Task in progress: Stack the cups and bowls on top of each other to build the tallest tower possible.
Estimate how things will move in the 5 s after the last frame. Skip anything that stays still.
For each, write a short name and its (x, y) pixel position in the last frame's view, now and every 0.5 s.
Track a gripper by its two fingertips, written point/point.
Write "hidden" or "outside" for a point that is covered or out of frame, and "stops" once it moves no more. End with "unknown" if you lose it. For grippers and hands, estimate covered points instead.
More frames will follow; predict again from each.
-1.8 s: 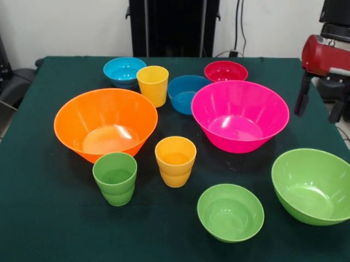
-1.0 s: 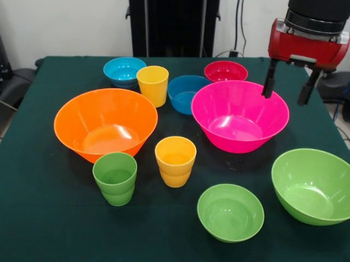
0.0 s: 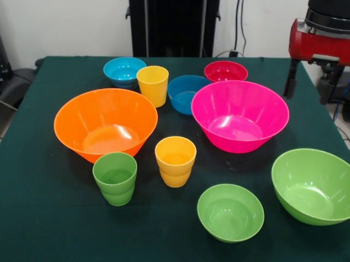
gripper: (323, 105)/(296, 101) (325, 110)/(298, 106) (324, 117)/(296, 113) (314, 119)/(286, 115) (292, 122)/(265, 117) (272, 127)/(245, 121) (256, 132)/(229, 127) (238, 137)/(212, 131) (226, 136)/(199, 130) (209, 138)/(183, 132) (191, 140)/(166, 135)

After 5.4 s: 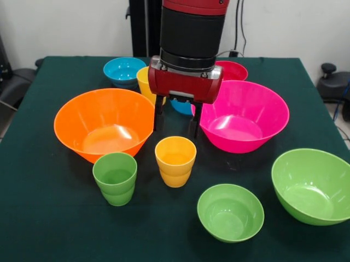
gripper: (191, 141)/(166, 136) (202, 144)/(176, 139) (221, 146)/(195, 143) (227, 151)/(201, 148) (223, 150)/(197, 147) (221, 144)/(196, 141) (218, 144)/(192, 140) (218, 146)/(192, 143) (217, 153)/(192, 150) (199, 154)/(175, 150) (180, 149)/(156, 145)

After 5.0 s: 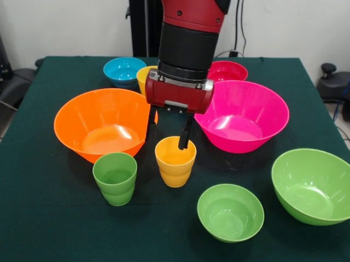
yellow ribbed cup: (176, 162) (176, 162) (176, 162) (176, 162) (176, 162) (176, 162) (180, 163) (181, 164) (182, 163) (182, 164) (180, 166)
gripper: (181, 150)/(157, 145) (176, 147)/(153, 142) (181, 146)/(157, 141) (183, 152)/(160, 147) (179, 154)/(158, 149) (179, 158)/(158, 152) (181, 167)/(161, 161) (183, 172)/(163, 167) (184, 172)/(164, 167) (183, 171)/(163, 165) (181, 169)/(160, 163)

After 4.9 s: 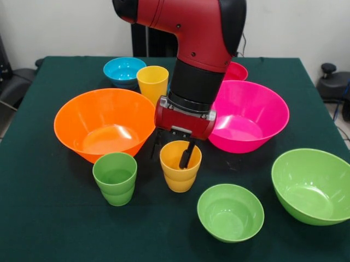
yellow ribbed cup: (180, 166) (180, 166) (180, 166) (180, 166) (180, 166) (181, 166) (182, 166) (186, 172) (187, 173) stops
gripper: (181, 169)/(160, 163) (181, 168)/(160, 162) (182, 168)/(160, 162) (182, 168)/(161, 162) (183, 168)/(161, 162) (183, 168)/(161, 162) (183, 168)/(161, 162) (169, 163)/(169, 163) stops

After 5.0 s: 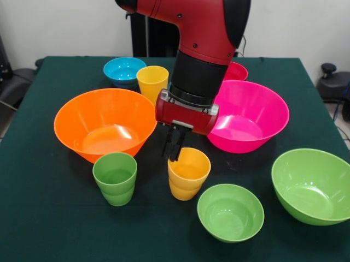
yellow ribbed cup: (189, 174) (188, 173) (188, 173) (179, 174) (179, 174) (179, 174) (179, 174) (179, 172) (177, 173) (180, 174) (180, 173)
gripper: (172, 161)/(172, 161) (172, 161)/(172, 161) (171, 160)/(171, 160) (178, 162)/(165, 159) (183, 163)/(161, 156) (187, 161)/(165, 155) (184, 164)/(163, 157) (170, 170)/(151, 164) (166, 186)/(145, 179) (167, 189)/(147, 182) (168, 189)/(148, 182)

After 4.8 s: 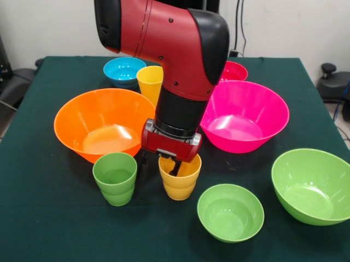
gripper: (167, 188)/(147, 182) (169, 188)/(149, 182) (170, 188)/(149, 181) (170, 188)/(149, 181) (170, 188)/(149, 181) (169, 188)/(149, 181) (169, 188)/(149, 181) (169, 188)/(149, 181) (169, 188)/(149, 181) (161, 185)/(156, 183) (159, 183)/(159, 183)

